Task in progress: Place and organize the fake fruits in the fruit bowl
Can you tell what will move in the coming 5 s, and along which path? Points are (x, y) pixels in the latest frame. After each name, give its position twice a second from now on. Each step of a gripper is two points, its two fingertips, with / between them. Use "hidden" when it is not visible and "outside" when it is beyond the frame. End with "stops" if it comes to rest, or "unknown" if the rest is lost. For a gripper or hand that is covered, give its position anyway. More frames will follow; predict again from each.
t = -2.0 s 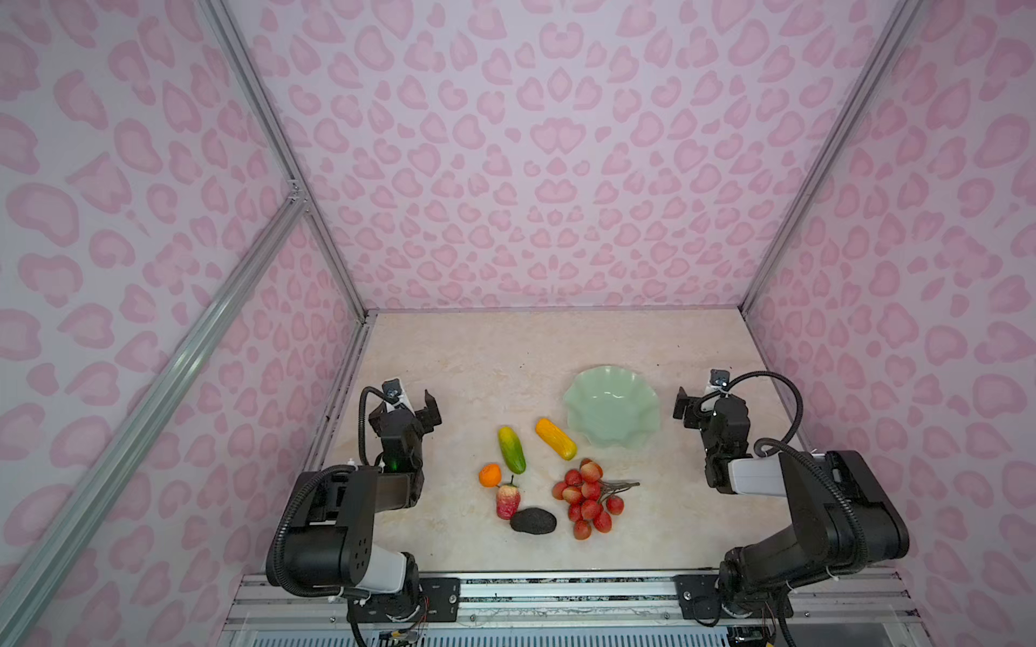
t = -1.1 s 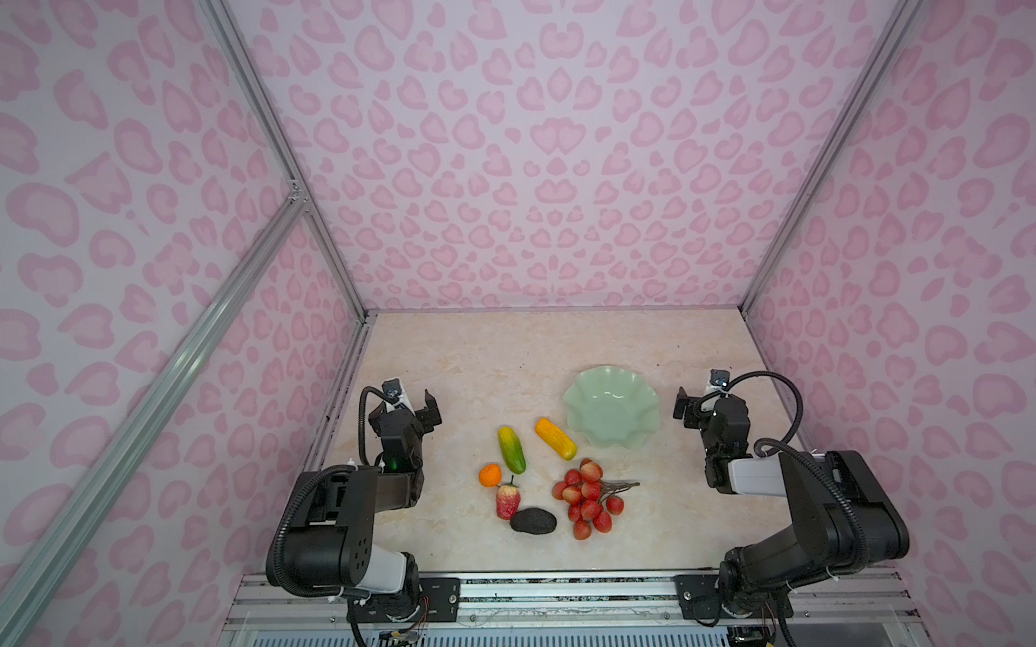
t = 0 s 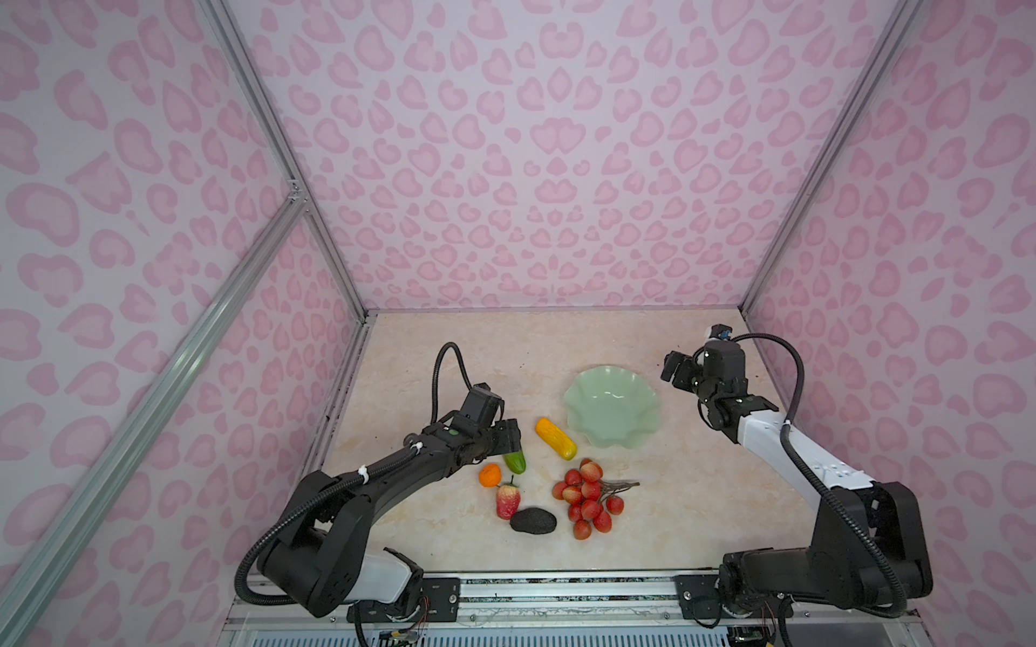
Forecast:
green-yellow cucumber-shaped fruit: (512, 448) (518, 450) (542, 404) (578, 393) (584, 402) (607, 412) (619, 413) stops
dark avocado: (533, 521) (533, 521) (533, 521) (533, 521) (533, 521) (533, 521) (533, 521) (532, 521) (531, 521) (581, 417) (593, 394)
robot's left gripper: (488, 439)/(519, 434) (512, 446)/(529, 444) (536, 400)/(551, 400) (572, 386)/(586, 387) (573, 392)/(590, 392) (571, 369)/(591, 369) (472, 373)/(501, 366) (431, 408)/(465, 395) (423, 425)/(457, 408) (436, 439)/(468, 425) (453, 451)/(482, 439)
robot's right gripper: (668, 357)/(706, 369) (668, 359)/(706, 371) (668, 356)/(707, 369) (674, 355)/(713, 368) (676, 356)/(716, 369) (667, 354)/(705, 363) (553, 430)/(580, 408) (532, 534)/(542, 497) (534, 530)/(536, 517) (574, 421)/(585, 413) (592, 391)/(604, 390)

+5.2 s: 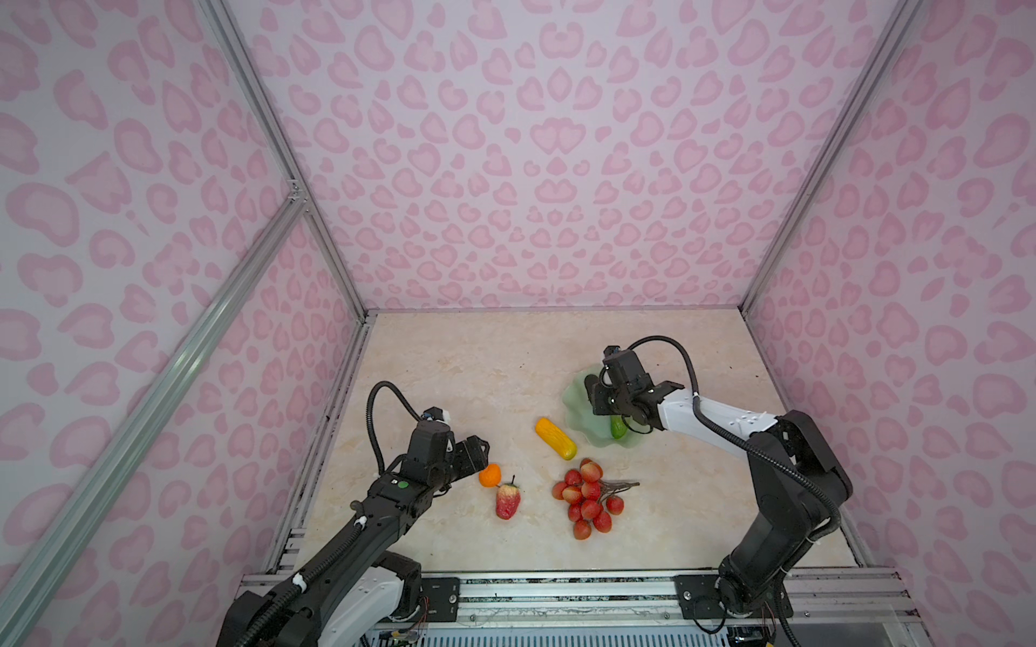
small orange: (490, 476) (490, 476) (494, 474) (515, 430) (570, 388) (578, 388) (586, 387) stops
red apple: (508, 500) (508, 500) (508, 500) (508, 500) (508, 500) (508, 500) (508, 500) (508, 500) (508, 500) (510, 495) (528, 466)
robot's left gripper: (459, 457)/(488, 446) (476, 466)/(503, 458) (487, 470)/(503, 465) (509, 422)/(523, 420) (564, 380)/(577, 380) (574, 373)/(591, 372) (568, 350)/(588, 350) (446, 373)/(480, 362) (396, 422)/(432, 400) (381, 441)/(416, 415) (393, 446)/(428, 422)
robot's right gripper: (591, 398)/(603, 397) (583, 408)/(604, 408) (592, 375)/(624, 376) (611, 374)/(644, 378) (633, 372)/(666, 379) (645, 372)/(679, 379) (636, 377)/(669, 381) (542, 438)/(569, 426) (498, 485)/(524, 471) (496, 502)/(513, 493) (525, 447)/(537, 443)

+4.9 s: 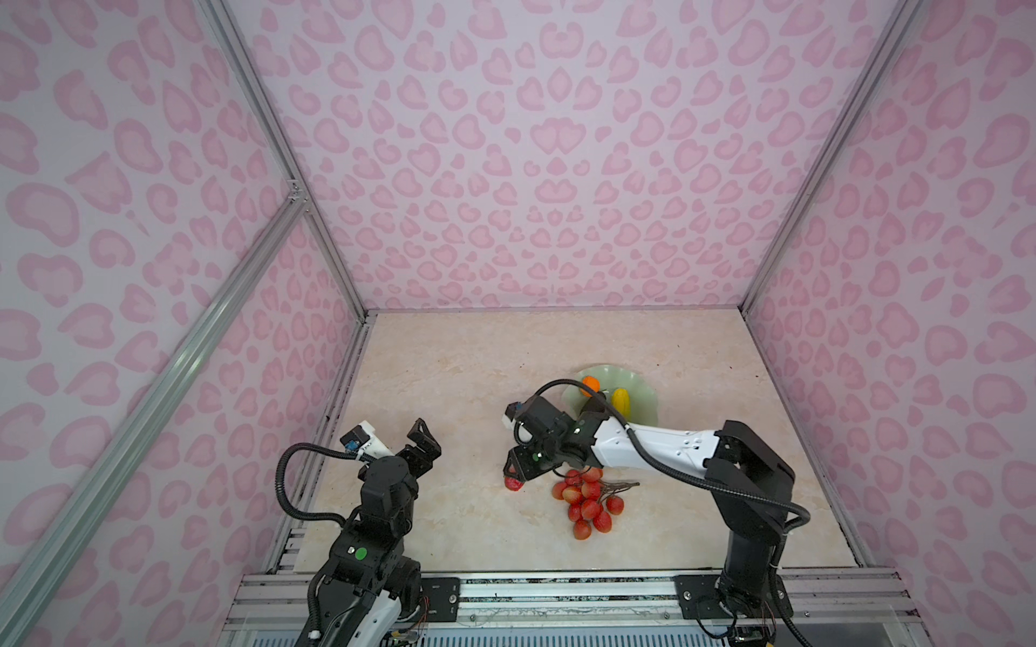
red apple: (515, 474) (578, 432) (604, 418) stops
yellow-orange oblong fruit: hidden (555, 437) (555, 437) (555, 437) (554, 434) (551, 430) (549, 425) (581, 419) (612, 413) (638, 407) (636, 406)
robot's left gripper: (386, 445)/(421, 421) (427, 433)/(460, 416) (462, 426)/(492, 414) (502, 422)/(531, 415) (532, 431)/(559, 424) (544, 431)/(565, 425) (542, 416)/(555, 414) (598, 377)/(612, 379) (633, 390)/(646, 392) (623, 387)/(649, 392) (569, 331)/(601, 337)
robot's right gripper: (507, 471)/(519, 466) (593, 407)/(606, 407) (602, 413)/(618, 415) (610, 401)/(638, 406) (635, 392)/(674, 400) (645, 393)/(684, 402) (649, 393)/(687, 403) (661, 389)/(701, 400) (681, 393)/(720, 407) (674, 399)/(711, 412) (635, 452)/(664, 462)

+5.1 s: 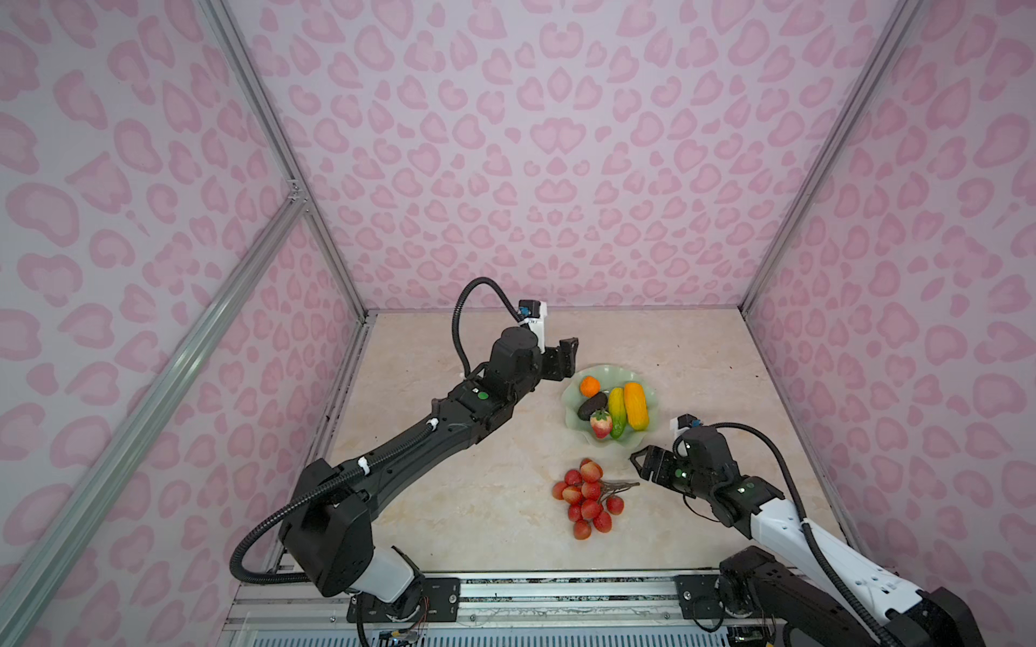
bunch of red lychees: (591, 497) (591, 497) (591, 497) (588, 498) (575, 457) (573, 427) (587, 416) (600, 404) stops
robot's left gripper: (546, 338)/(579, 342) (473, 389)/(509, 383) (461, 398)/(495, 388) (460, 400)/(494, 389) (456, 400)/(490, 389) (449, 404)/(485, 393) (430, 405)/(469, 392) (425, 405)/(465, 392) (389, 417)/(433, 402) (385, 404)/(425, 395) (392, 401)/(432, 394)
robot's right gripper: (631, 458)/(658, 468) (609, 479)/(625, 485) (610, 483)/(622, 487) (615, 494)/(618, 495) (604, 472)/(605, 472) (601, 396)/(603, 396) (621, 388)/(622, 389) (630, 387)/(651, 392) (687, 390)/(730, 401) (696, 405)/(740, 415) (689, 390)/(732, 397)

